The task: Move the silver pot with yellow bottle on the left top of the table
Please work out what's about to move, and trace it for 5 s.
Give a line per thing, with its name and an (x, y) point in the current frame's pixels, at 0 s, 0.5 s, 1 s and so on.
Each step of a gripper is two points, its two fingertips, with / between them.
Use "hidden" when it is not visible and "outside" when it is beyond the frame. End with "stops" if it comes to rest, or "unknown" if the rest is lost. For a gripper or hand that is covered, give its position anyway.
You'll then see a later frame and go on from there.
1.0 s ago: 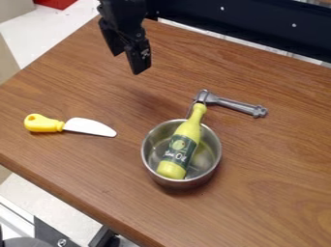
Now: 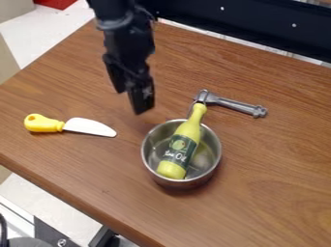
silver pot with wire handle: (182, 153) (182, 153) (182, 153) (181, 153) (180, 153) (180, 153) (178, 153) (175, 149) (174, 141) (175, 128) (167, 103)
yellow olive oil bottle: (182, 145) (182, 145) (182, 145) (182, 145) (183, 146) (184, 146) (177, 145) (174, 141) (176, 134) (177, 122) (165, 96)
black robot gripper: (121, 91)/(143, 111) (127, 98)/(150, 119) (132, 105)/(156, 128) (138, 113)/(161, 136) (142, 123)/(162, 143) (146, 133)/(163, 151) (146, 141)/(157, 150) (138, 144)/(147, 149) (133, 144)/(141, 146) (135, 137)/(144, 138) (130, 118)/(139, 116)

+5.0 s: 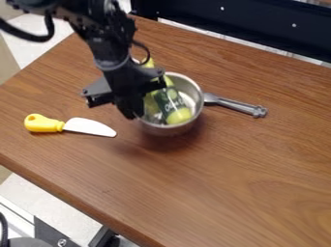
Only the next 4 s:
silver pot with wire handle: (167, 103) (155, 81) (159, 68) (161, 56) (162, 48) (162, 46) (161, 48) stops
yellow olive oil bottle: (165, 96) (154, 76) (158, 64) (161, 53) (162, 44) stops
black robot gripper: (130, 118)/(139, 116) (122, 96)/(130, 93) (128, 82)/(136, 78) (133, 69)/(141, 64) (136, 61)/(143, 56) (129, 59)/(144, 53) (117, 60)/(143, 53) (107, 48)/(142, 42) (103, 45)/(141, 45)

